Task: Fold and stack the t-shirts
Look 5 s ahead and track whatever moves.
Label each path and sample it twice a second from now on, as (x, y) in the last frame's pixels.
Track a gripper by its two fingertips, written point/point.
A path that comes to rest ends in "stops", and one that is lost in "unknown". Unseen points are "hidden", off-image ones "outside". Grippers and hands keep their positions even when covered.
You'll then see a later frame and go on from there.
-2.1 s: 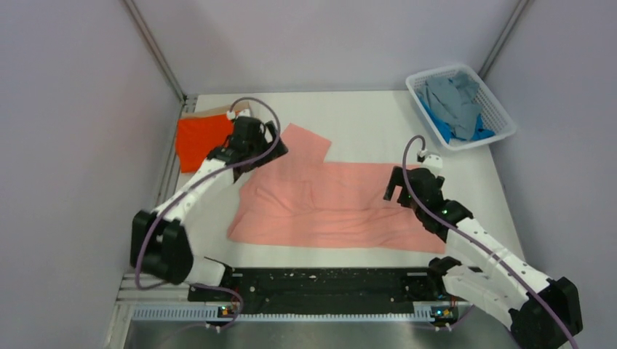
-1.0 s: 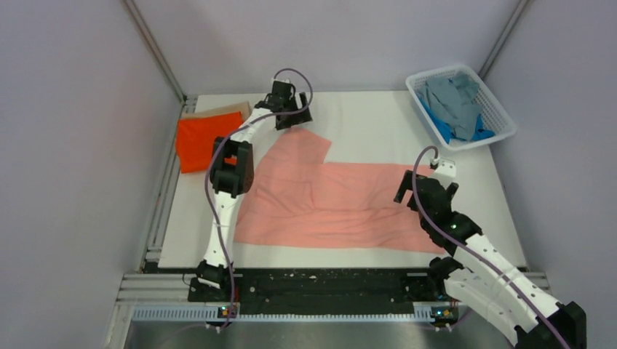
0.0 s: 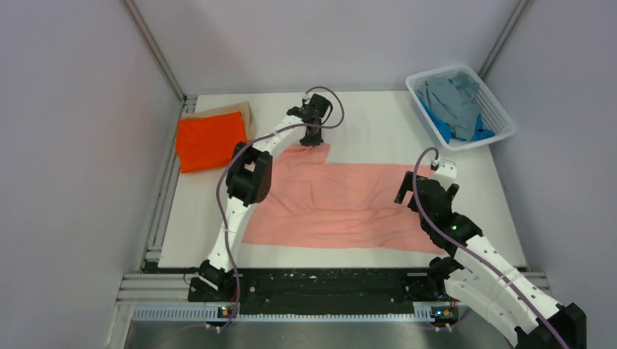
pink t-shirt: (333, 201) (331, 201) (330, 200) (324, 193) (323, 192) (322, 192) (324, 195) (329, 203) stops
robot's left gripper: (308, 145)/(313, 145) (301, 140)/(302, 140) (297, 137)/(298, 137) (280, 135)/(281, 135) (280, 137)/(280, 137) (283, 143)/(283, 143) (287, 156)/(288, 156) (279, 184)/(280, 184) (271, 189)/(271, 189) (256, 218)/(279, 215) (269, 194)/(295, 188)
robot's right gripper: (403, 188)/(432, 195) (403, 188)/(432, 196) (409, 164)/(437, 176) (410, 149)/(434, 157) (406, 148)/(423, 154) (411, 157)/(413, 157) (411, 159)/(411, 159) (414, 172)/(414, 172) (418, 175)/(419, 175) (418, 175)/(434, 182) (400, 163)/(426, 168)

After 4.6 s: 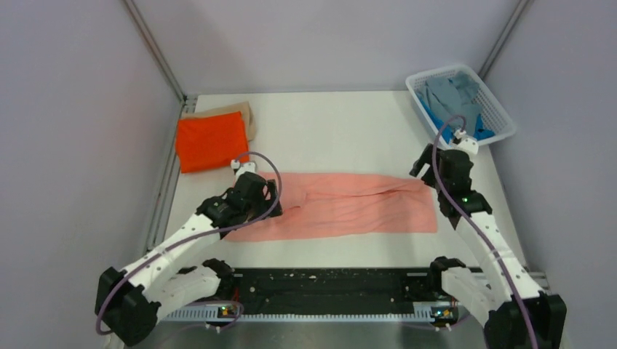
pink t-shirt: (329, 206) (329, 206) (336, 194) (354, 183) (365, 188) (354, 186) (338, 185) stops
robot's left gripper: (253, 213)/(280, 208) (276, 190)/(301, 183) (282, 184)/(304, 172) (346, 125)/(360, 115) (353, 131)/(365, 121) (344, 127)/(355, 116) (345, 121)/(357, 110) (338, 109)/(358, 104) (292, 174)/(317, 175) (286, 222)/(307, 222) (302, 270)/(320, 272)
robot's right gripper: (417, 163)/(441, 174) (392, 165)/(416, 169) (369, 177)/(392, 182) (347, 226)/(369, 225) (360, 211)/(386, 208) (354, 222)/(379, 221) (319, 234)/(338, 224) (345, 213)/(370, 205) (367, 203)/(394, 199) (351, 229)/(373, 220) (357, 256)/(372, 251)

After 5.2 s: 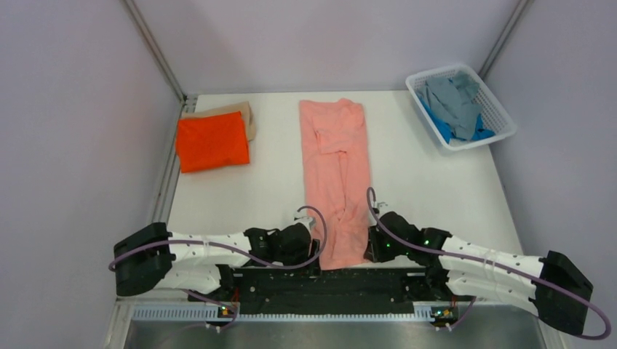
pink t-shirt: (336, 184) (337, 184) (337, 184) (336, 165) (336, 157) stops
robot's left gripper: (306, 271)/(321, 274) (311, 270)/(322, 273) (324, 259)/(324, 259) (321, 213)/(321, 213) (317, 171)/(317, 171) (299, 166)/(323, 164) (289, 192)/(314, 188) (301, 204)/(317, 200) (318, 201)/(318, 201) stops
robot's right gripper: (364, 256)/(368, 255) (366, 261)/(366, 261) (365, 262)/(366, 262) (368, 213)/(368, 213) (359, 163)/(359, 163) (350, 155)/(371, 157) (347, 177)/(369, 177) (359, 201)/(374, 204) (364, 206)/(364, 206) (363, 203)/(368, 204) (361, 200)/(361, 200)

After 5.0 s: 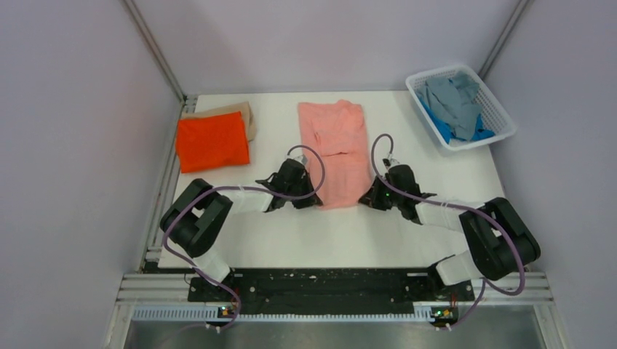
pink t-shirt: (335, 154) (336, 168) (339, 171) (342, 171) (339, 167) (339, 159) (339, 159) (340, 159) (346, 159) (339, 160) (269, 130)
robot's left gripper: (321, 204)/(321, 204) (320, 217)/(320, 217) (318, 214)/(318, 214) (312, 165)/(312, 165) (308, 145)/(309, 145) (290, 141)/(313, 135) (295, 156)/(318, 150) (305, 160)/(326, 154) (317, 158)/(331, 156) (317, 153)/(317, 153) (259, 112)/(260, 112)
robot's right gripper: (360, 201)/(361, 201) (366, 205)/(367, 205) (376, 205)/(376, 204) (372, 161)/(373, 161) (367, 142)/(368, 142) (357, 126)/(377, 131) (371, 138)/(394, 141) (390, 138)/(416, 142) (392, 141)/(418, 146) (396, 145)/(423, 150) (398, 144)/(426, 149)

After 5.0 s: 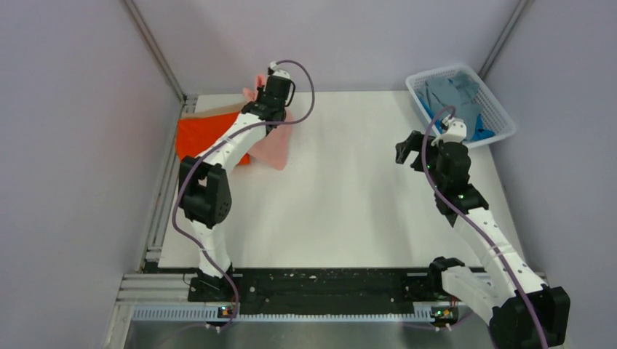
pink t-shirt: (269, 130) (250, 128) (231, 116) (219, 124) (209, 132) (200, 140) stops
robot's left gripper: (258, 112)/(259, 112) (227, 108)/(228, 108) (211, 92)/(211, 92) (198, 102)/(198, 102) (192, 119)/(193, 119) (183, 120)/(207, 115) (194, 121)/(221, 112) (197, 113)/(224, 104) (201, 127)/(226, 123) (204, 140)/(226, 137) (205, 141)/(219, 140)

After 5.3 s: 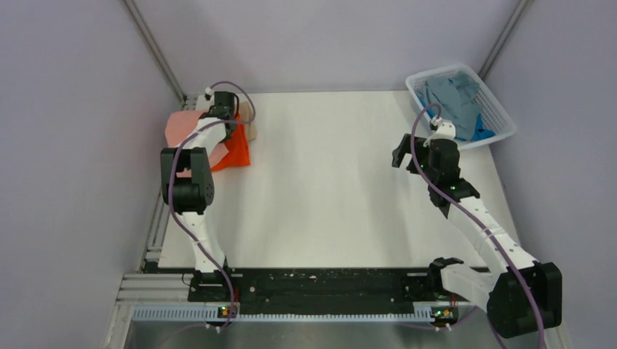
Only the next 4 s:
pink t-shirt: (196, 143) (199, 139) (202, 135) (209, 137) (216, 138) stops
robot's left gripper: (211, 141)/(211, 141) (192, 121)/(192, 121) (209, 115)/(209, 115) (222, 115)/(222, 115) (222, 129)/(242, 131) (220, 111)/(249, 109) (238, 136)/(265, 135) (235, 176)/(260, 170) unknown

